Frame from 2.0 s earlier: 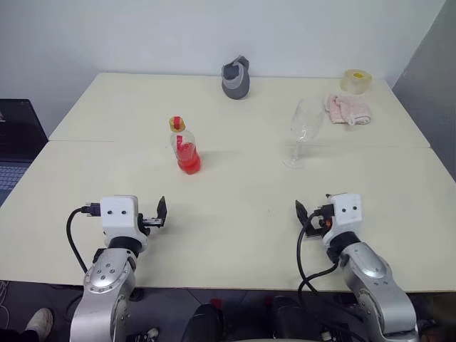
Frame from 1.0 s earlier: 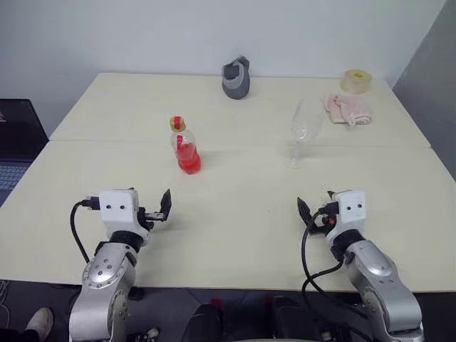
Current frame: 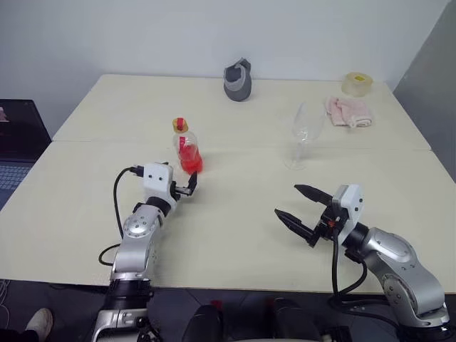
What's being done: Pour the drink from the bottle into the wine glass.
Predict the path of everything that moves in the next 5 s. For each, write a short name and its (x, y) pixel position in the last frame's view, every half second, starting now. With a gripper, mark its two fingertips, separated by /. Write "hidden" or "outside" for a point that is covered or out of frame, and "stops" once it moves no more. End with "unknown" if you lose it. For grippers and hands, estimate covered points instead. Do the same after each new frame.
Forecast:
plastic bottle of red drink: (186, 149) (186, 149) (187, 149) (192, 150) (228, 152) (254, 157) (259, 162) (255, 161) (239, 159) (239, 169) (227, 164)
yellow bottle cap with red tape: (180, 124) (180, 124) (181, 124) (190, 125) (227, 125) (257, 128) (264, 135) hidden (232, 125) (237, 132) (223, 131)
left gripper: (167, 162)/(196, 171) (173, 150)/(202, 157) (182, 141)/(210, 148) (186, 139)/(206, 143) (227, 141)/(245, 150) (255, 150)/(271, 162) (264, 154)/(278, 167) (262, 153)/(275, 166) (252, 151)/(263, 165) (253, 161)/(263, 175) (234, 154)/(247, 168)
right gripper: (274, 209)/(294, 186) (276, 205)/(296, 182) (274, 197)/(296, 176) (274, 197)/(297, 175) (251, 147)/(275, 125) (242, 139)/(265, 120) (239, 131)/(259, 117) (239, 125)/(247, 117) (214, 121)/(216, 108) (213, 135)/(211, 106) (226, 139)/(236, 108)

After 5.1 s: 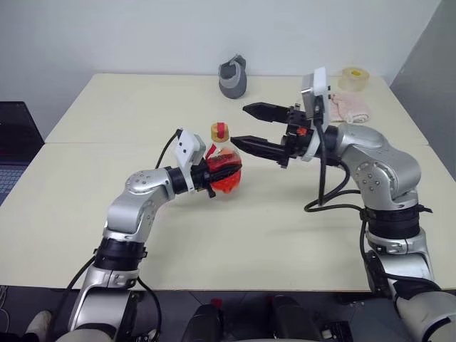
plastic bottle of red drink: (224, 162) (247, 158) (246, 158) (225, 179) (224, 182) (221, 167) (230, 150) (236, 153) (235, 158) (231, 155) (232, 154)
yellow bottle cap with red tape: (219, 130) (247, 128) (247, 127) (220, 143) (217, 145) (213, 133) (223, 120) (231, 123) (230, 128) (226, 124) (227, 123)
left gripper: (229, 152)/(242, 165) (250, 148)/(263, 161) (250, 150)/(263, 163) (237, 169)/(247, 184) (235, 170)/(247, 185) (228, 158)/(242, 171) (230, 144)/(245, 156) (241, 143)/(255, 156) (240, 147)/(253, 161) (236, 145)/(249, 158) (237, 145)/(251, 157)
right gripper: (229, 139)/(242, 108) (218, 125)/(241, 103) (223, 122)/(232, 113) (197, 151)/(193, 133) (195, 155)/(190, 129) (243, 160)/(249, 128) (219, 139)/(240, 113) (214, 122)/(237, 99) (215, 120)/(237, 95) (242, 133)/(260, 107) (224, 128)/(242, 101)

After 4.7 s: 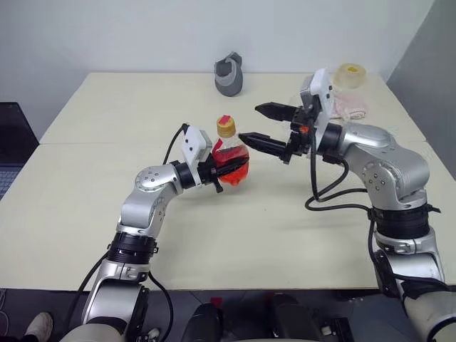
plastic bottle of red drink: (231, 155) (233, 153) (232, 153) (232, 153) (233, 153) (233, 153) (232, 157) (235, 171) (247, 171) (247, 168) (245, 164)
yellow bottle cap with red tape: (226, 124) (228, 122) (227, 122) (227, 123) (228, 123) (228, 123) (226, 125) (238, 138) (260, 138) (256, 133) (245, 127)
left gripper: (236, 145)/(249, 158) (238, 144)/(252, 157) (238, 144)/(251, 157) (237, 144)/(251, 157) (238, 144)/(252, 157) (239, 144)/(253, 157) (238, 149)/(252, 162) (243, 162)/(255, 177) (248, 165)/(261, 179) (248, 162)/(261, 175) (246, 158)/(259, 171)
right gripper: (238, 135)/(254, 108) (214, 122)/(234, 96) (232, 128)/(250, 101) (225, 137)/(242, 108) (211, 132)/(229, 105) (205, 124)/(219, 105) (207, 127)/(211, 113) (219, 141)/(221, 126) (243, 134)/(248, 124) (239, 129)/(243, 118) (226, 127)/(230, 113)

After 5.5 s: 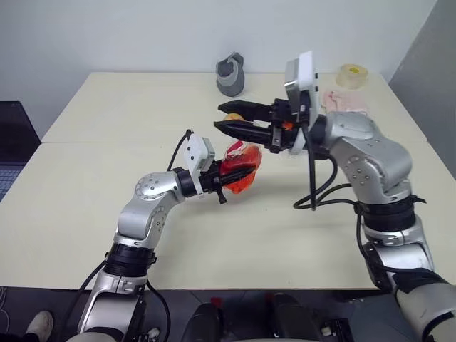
plastic bottle of red drink: (242, 161) (243, 161) (243, 161) (244, 160) (234, 161) (160, 130) (129, 134) (138, 143) (146, 144) (148, 146) (147, 151)
yellow bottle cap with red tape: (234, 122) (272, 140) (302, 168) (333, 196) (332, 193) hidden hidden hidden hidden hidden hidden
left gripper: (244, 154)/(256, 167) (244, 154)/(257, 167) (245, 154)/(258, 167) (245, 154)/(259, 167) (234, 154)/(248, 167) (151, 124)/(173, 129) (117, 129)/(139, 130) (127, 137)/(148, 139) (136, 138)/(157, 142) (139, 141)/(166, 148) (137, 150)/(169, 155)
right gripper: (214, 124)/(217, 108) (254, 139)/(261, 128) (287, 163)/(298, 157) (320, 186)/(335, 185) (310, 177)/(339, 167) (249, 181)/(267, 154) (224, 180)/(242, 150) (223, 180)/(242, 152) (224, 179)/(242, 151) (225, 176)/(243, 149) (227, 175)/(245, 147)

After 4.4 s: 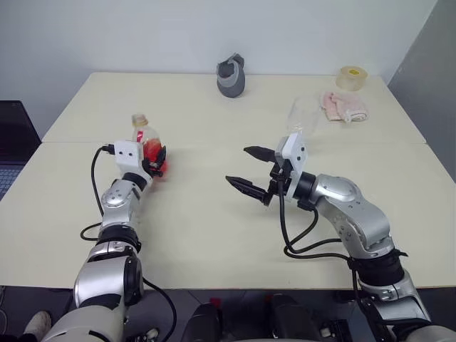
plastic bottle of red drink: (148, 145) (147, 150) (145, 152) (146, 152) (146, 152) (144, 153) (144, 153) (143, 153) (141, 154) (137, 156) (142, 155)
clear wine glass: (299, 130) (299, 130) (299, 130) (300, 131) (300, 131) (298, 130) (298, 130) (298, 130) (294, 130) (268, 138) (232, 162)
left gripper: (139, 140)/(165, 146) (138, 148)/(168, 154) (136, 158)/(167, 162) (146, 172)/(177, 177) (180, 179)/(207, 191) (205, 175)/(227, 198) (210, 169)/(230, 194) (209, 165)/(230, 189) (206, 165)/(227, 189) (188, 179)/(212, 199) (163, 202)/(192, 218)
right gripper: (225, 177)/(243, 149) (226, 175)/(244, 148) (227, 174)/(245, 147) (236, 177)/(255, 152) (255, 171)/(278, 152) (271, 158)/(298, 147) (278, 150)/(306, 142) (282, 144)/(302, 139) (282, 139)/(292, 136) (256, 146)/(265, 143) (222, 172)/(230, 167)

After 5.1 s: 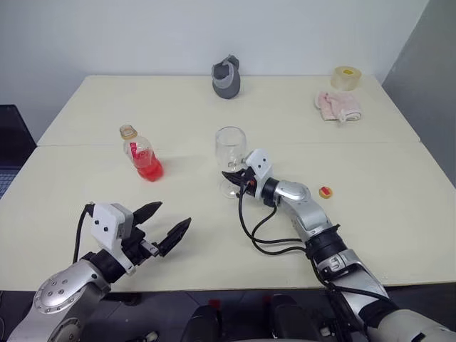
plastic bottle of red drink: (142, 155) (142, 155) (143, 154) (146, 152) (150, 151) (150, 151) (150, 151) (150, 151) (158, 147) (183, 118) (199, 106)
left gripper: (162, 202)/(191, 217) (166, 194)/(194, 211) (164, 189)/(192, 204) (141, 181)/(173, 190) (123, 173)/(157, 176) (130, 162)/(162, 165) (141, 151)/(172, 156) (144, 143)/(173, 148) (152, 139)/(174, 144) (180, 113)/(197, 119) (199, 101)/(210, 113)
right gripper: (221, 172)/(229, 167) (219, 178)/(236, 165) (222, 185)/(242, 166) (240, 200)/(257, 175) (255, 210)/(269, 181) (257, 204)/(273, 178) (259, 200)/(276, 175) (259, 199)/(276, 175) (257, 196)/(275, 172) (252, 178)/(272, 155) (246, 159)/(268, 139)

